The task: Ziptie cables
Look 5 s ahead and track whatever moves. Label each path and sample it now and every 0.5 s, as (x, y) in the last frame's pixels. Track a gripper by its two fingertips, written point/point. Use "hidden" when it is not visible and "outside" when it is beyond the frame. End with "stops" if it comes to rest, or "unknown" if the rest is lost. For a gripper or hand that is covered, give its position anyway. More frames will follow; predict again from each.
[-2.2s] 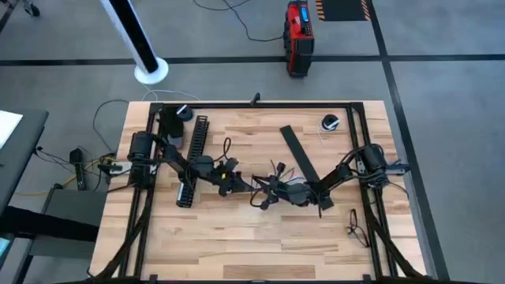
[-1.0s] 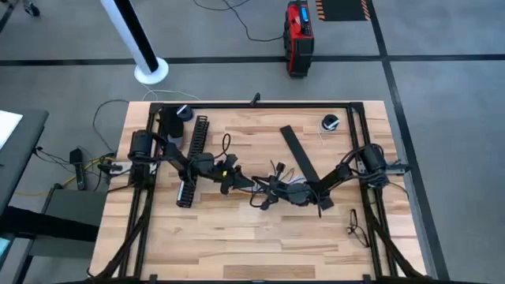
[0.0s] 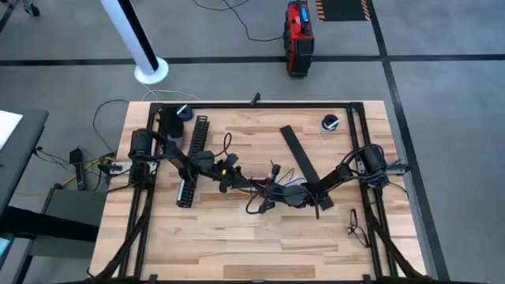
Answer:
left gripper: (254, 186)/(254, 184) (254, 190)/(254, 187) (252, 195)/(252, 192) stops
right gripper: (249, 181)/(251, 178) (248, 182)/(250, 179) (248, 184)/(249, 178) (249, 185)/(250, 179) (249, 186)/(251, 181) (250, 190)/(252, 181) (252, 192)/(252, 181) stops

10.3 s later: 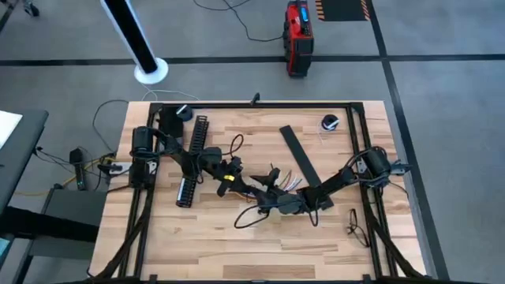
right gripper: (247, 187)/(250, 176) (251, 188)/(253, 177) (254, 189)/(256, 177) (259, 195)/(260, 182) (252, 192)/(254, 182) (239, 192)/(248, 183) (234, 188)/(244, 183) (232, 187)/(243, 183) (236, 189)/(247, 184) (241, 192)/(250, 185) (236, 188)/(246, 183)

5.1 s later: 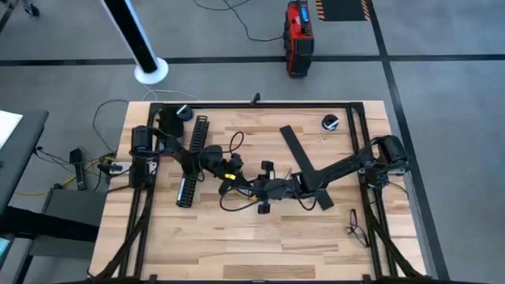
left gripper: (251, 189)/(252, 187) (251, 191)/(252, 188) (250, 192)/(253, 187) (248, 198)/(253, 191) (246, 203)/(252, 194) (245, 208)/(251, 198) (242, 203)/(250, 195) (243, 197)/(251, 190) (245, 192)/(252, 184) (252, 192)/(253, 189) (252, 193)/(253, 189)
right gripper: (235, 188)/(245, 183) (238, 189)/(245, 185) (243, 190)/(246, 187) stops

